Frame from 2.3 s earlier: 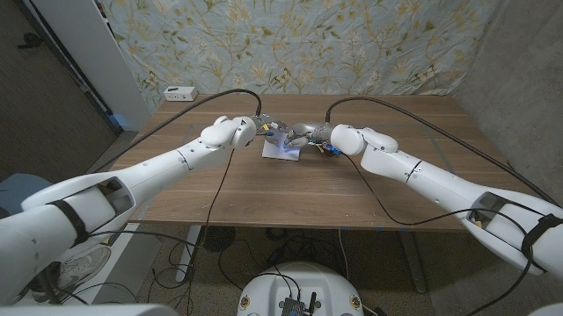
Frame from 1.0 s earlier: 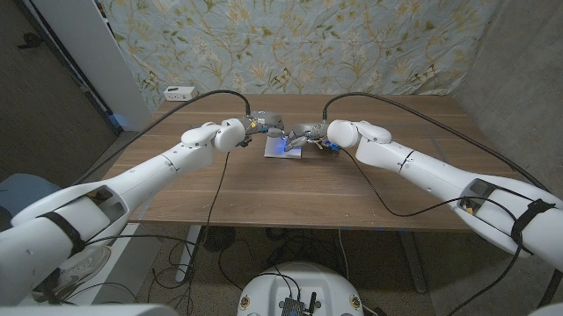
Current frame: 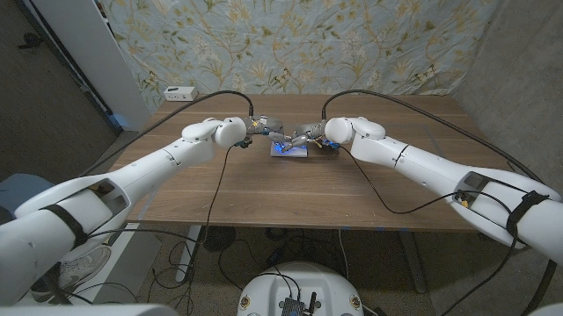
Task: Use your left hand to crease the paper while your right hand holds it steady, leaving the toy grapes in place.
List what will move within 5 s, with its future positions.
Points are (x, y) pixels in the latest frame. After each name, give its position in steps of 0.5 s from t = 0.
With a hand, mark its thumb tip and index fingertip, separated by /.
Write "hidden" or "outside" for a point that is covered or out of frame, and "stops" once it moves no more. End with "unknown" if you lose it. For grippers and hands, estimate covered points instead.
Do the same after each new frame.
robot's left hand: (285, 143) (292, 148) (293, 154) (291, 160) (290, 161) (291, 153) (290, 154) (286, 158) (284, 159) (286, 154) (284, 145)

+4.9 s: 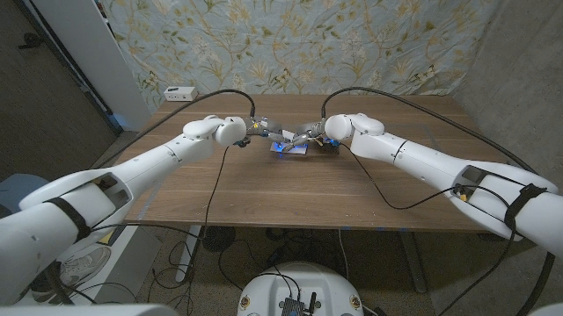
left robot hand: (291, 143)/(282, 145) (291, 138)/(284, 138) (291, 144)/(283, 141) (291, 142)/(283, 140) (291, 139)/(283, 139) (291, 137)/(283, 138) (287, 122)/(289, 120) (281, 108)/(290, 105) (279, 100)/(284, 91) (271, 98)/(275, 86) (259, 102)/(266, 83)
right robot hand: (282, 151)/(289, 142) (283, 153)/(290, 144) (283, 154)/(290, 144) (282, 150)/(289, 142) (281, 147)/(288, 140) (281, 144)/(287, 139) (283, 126)/(283, 122) (286, 113)/(285, 107) (295, 107)/(294, 99) (306, 109)/(303, 92) (312, 105)/(311, 87)

